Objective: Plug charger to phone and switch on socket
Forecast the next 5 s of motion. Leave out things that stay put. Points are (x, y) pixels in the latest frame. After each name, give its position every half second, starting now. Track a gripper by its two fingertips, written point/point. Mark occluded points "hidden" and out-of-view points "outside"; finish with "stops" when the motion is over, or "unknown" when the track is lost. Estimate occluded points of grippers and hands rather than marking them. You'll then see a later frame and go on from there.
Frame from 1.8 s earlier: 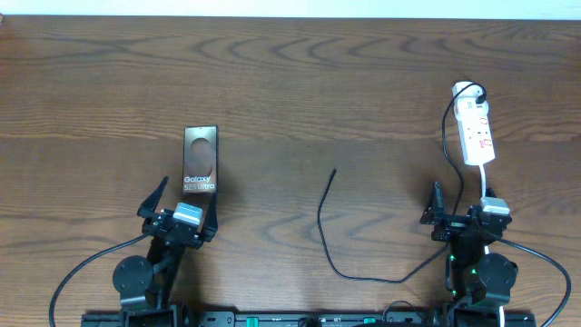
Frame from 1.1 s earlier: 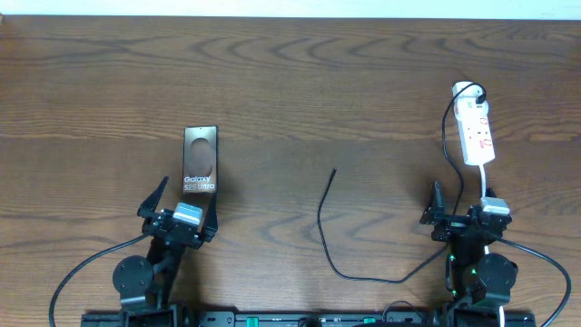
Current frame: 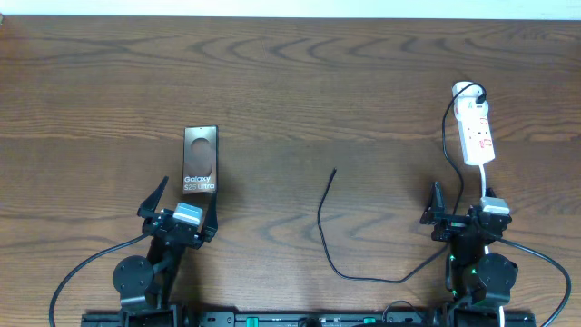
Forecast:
robot's left gripper: (170, 180)/(214, 197) (170, 180)/(214, 197) (170, 180)/(214, 197) (168, 181)/(213, 196) (159, 182)/(205, 192) (159, 183)/(205, 192) (156, 178)/(202, 186) (153, 150)/(197, 153) (158, 134)/(198, 127) (162, 140)/(200, 132) (148, 130)/(190, 122)

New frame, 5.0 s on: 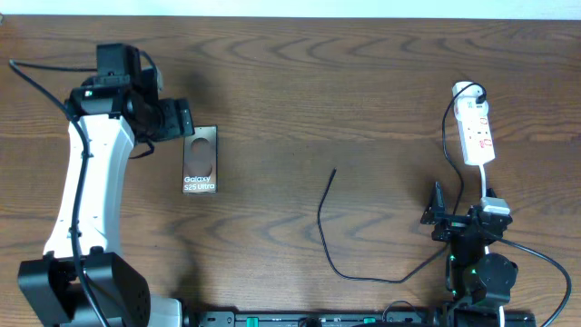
robot's left gripper: (148, 130)/(190, 122) (164, 142)/(203, 137) (177, 152)/(215, 150) (178, 152)/(216, 150) (180, 159)/(217, 158) (181, 158)/(218, 157) (182, 161)/(218, 160) stops

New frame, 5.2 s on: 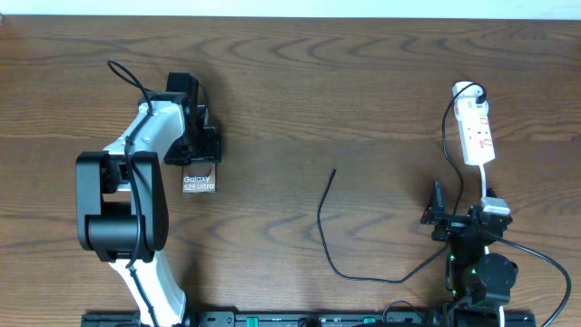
Galaxy S25 Ultra phone: (199, 159) (199, 159) (199, 159) (199, 159) (198, 157) (197, 151) (205, 132) (228, 98) (232, 87) (232, 82) (231, 77)
robot's left gripper: (185, 161)/(215, 160) (185, 161)/(215, 160) (185, 161)/(214, 160) (185, 160)/(214, 159) (185, 160)/(214, 159) (183, 156)/(213, 156) (193, 135)/(224, 131) (225, 108)/(239, 87) (229, 98)/(231, 69) (233, 90)/(231, 58) (235, 92)/(230, 56)

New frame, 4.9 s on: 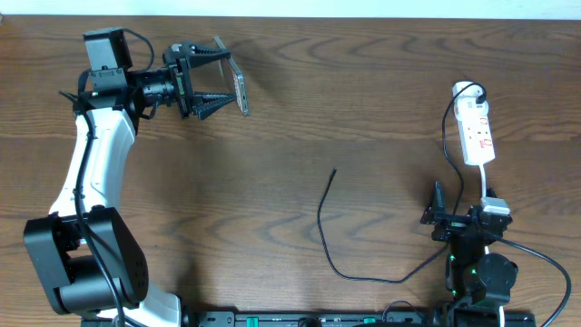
robot's right gripper: (436, 184)/(486, 189) (436, 183)/(486, 189) (436, 184)/(486, 189) (436, 184)/(486, 189) (436, 183)/(486, 189) (436, 184)/(486, 189) (436, 184)/(486, 189) (437, 184)/(487, 190) (430, 183)/(479, 185) (417, 132)/(463, 128) (340, 105)/(372, 87)

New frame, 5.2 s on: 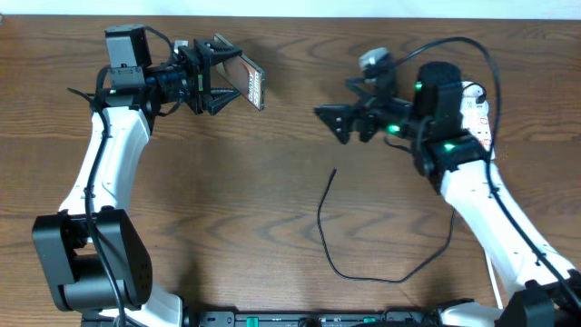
Galaxy S25 Ultra phone: (239, 72) (243, 74) (259, 76) (275, 79) (292, 82) (300, 82) stops
robot's left gripper: (240, 86)/(241, 53) (243, 87)/(245, 54) (259, 91)/(263, 59) (271, 95)/(278, 64) (285, 99)/(294, 68) (294, 99)/(303, 69) (294, 99)/(303, 68) (297, 100)/(306, 70) stops
robot's right gripper: (312, 111)/(339, 85) (292, 108)/(320, 81) (280, 107)/(312, 84) (279, 106)/(311, 88) (281, 101)/(313, 87) (277, 102)/(308, 90) (283, 99)/(304, 91) (286, 98)/(302, 92) (289, 96)/(302, 92) (297, 93)/(301, 92) (301, 92)/(302, 92)

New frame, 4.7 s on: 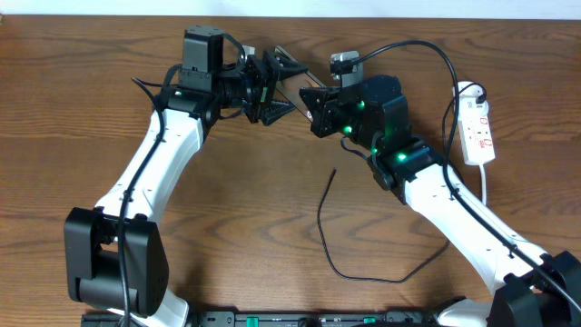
Galaxy S25 Ultra phone: (301, 84) (300, 86) (310, 78) (338, 68) (321, 65) (296, 66) (285, 69) stops
robot's left gripper: (298, 101)/(307, 70) (301, 105)/(312, 69) (306, 100)/(318, 64) (302, 97)/(313, 62) (272, 76)/(282, 46) (271, 66)/(280, 34) (270, 63)/(275, 26) (274, 60)/(279, 28) (276, 50)/(278, 38) (277, 45)/(277, 43) (277, 45)/(277, 43)
robot's right gripper: (302, 92)/(302, 92) (299, 93)/(300, 93) (312, 84)/(313, 84) (342, 71)/(342, 71) (339, 66)/(339, 66) (300, 70)/(300, 70) (291, 70)/(291, 71) (282, 75)/(282, 76) (283, 77)/(283, 78) (282, 76)/(282, 77) (272, 65)/(273, 101)

